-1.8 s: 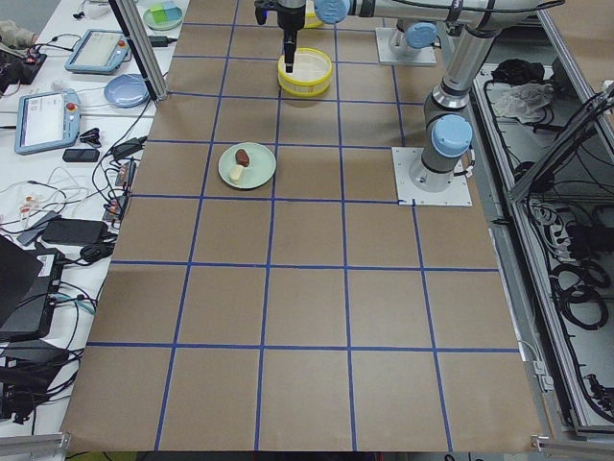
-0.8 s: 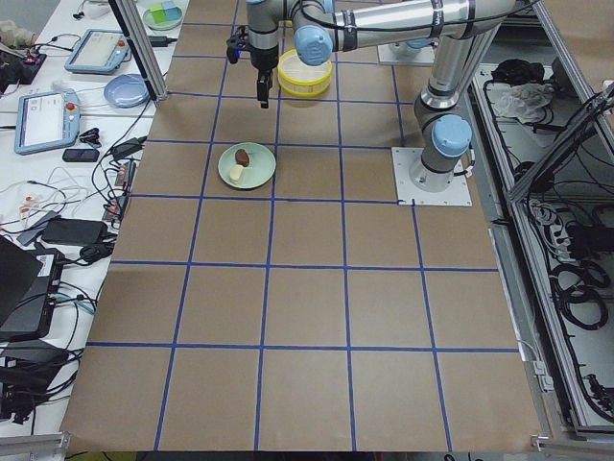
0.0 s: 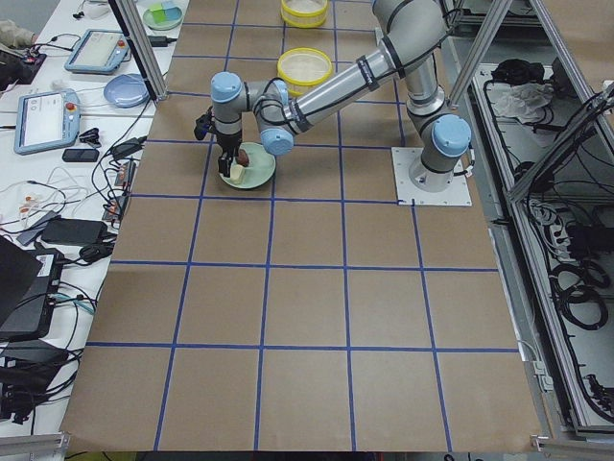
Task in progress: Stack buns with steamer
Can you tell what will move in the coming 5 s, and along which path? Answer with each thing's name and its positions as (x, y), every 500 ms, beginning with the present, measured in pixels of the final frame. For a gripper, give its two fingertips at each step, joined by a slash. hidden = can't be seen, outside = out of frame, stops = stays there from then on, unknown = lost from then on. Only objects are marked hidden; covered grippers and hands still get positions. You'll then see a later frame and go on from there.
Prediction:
white bun: (236, 173) (236, 173) (236, 173) (236, 173) (236, 173) (236, 168) (237, 163) (250, 142) (274, 107) (298, 72) (306, 68)
robot's left gripper: (228, 175)/(236, 156) (229, 184)/(235, 164) (232, 184)/(237, 164) (234, 181)/(239, 160) (237, 181)/(241, 161) (239, 176)/(240, 170) (238, 172)/(238, 169) (246, 131)/(246, 128) (279, 74)/(279, 72) (304, 62)/(304, 61) (305, 65)/(305, 60)

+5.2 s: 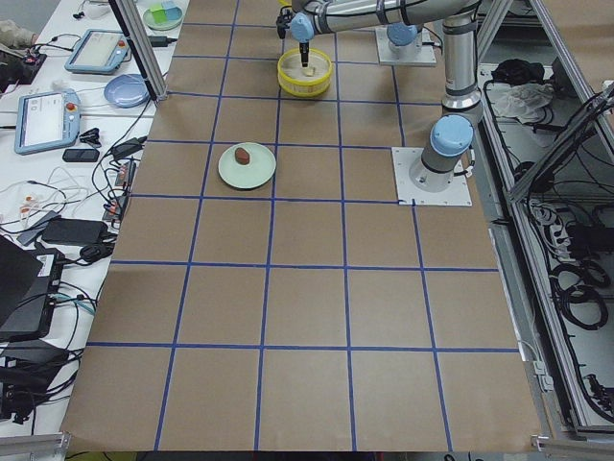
brown bun: (242, 157) (242, 157) (242, 157) (242, 157) (242, 157) (242, 157) (242, 157) (242, 157) (242, 157) (243, 147) (245, 137)
yellow steamer basket: (303, 0) (304, 16) (305, 33) (305, 45) (305, 52) stops
robot's left gripper: (305, 66)/(305, 60) (296, 67)/(294, 50) (276, 91)/(275, 73) (263, 134)/(266, 114) (250, 152)/(254, 135) (244, 158)/(248, 146) (244, 154)/(245, 153) (240, 161)/(245, 147) (242, 163)/(247, 144) (243, 164)/(247, 148) (243, 155)/(244, 152)
robot's right gripper: outside outside (305, 14)/(305, 13) (305, 36)/(305, 35) (306, 40)/(306, 39) (307, 41)/(307, 40) (304, 40)/(304, 36) (296, 9)/outside outside outside outside

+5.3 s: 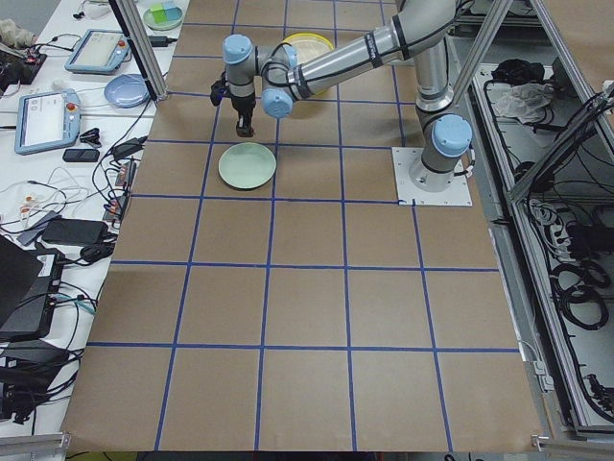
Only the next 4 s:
brown bun: (246, 130) (270, 81) (297, 54) (303, 54) (304, 59) stops
robot's left gripper: (248, 133)/(249, 130) (273, 83)/(274, 81) (302, 54)/(302, 52) (307, 51)/(307, 49) (300, 58)/(301, 45) (288, 71)/(290, 55) (271, 75)/(274, 58) (273, 67)/(276, 49) (272, 75)/(274, 56)

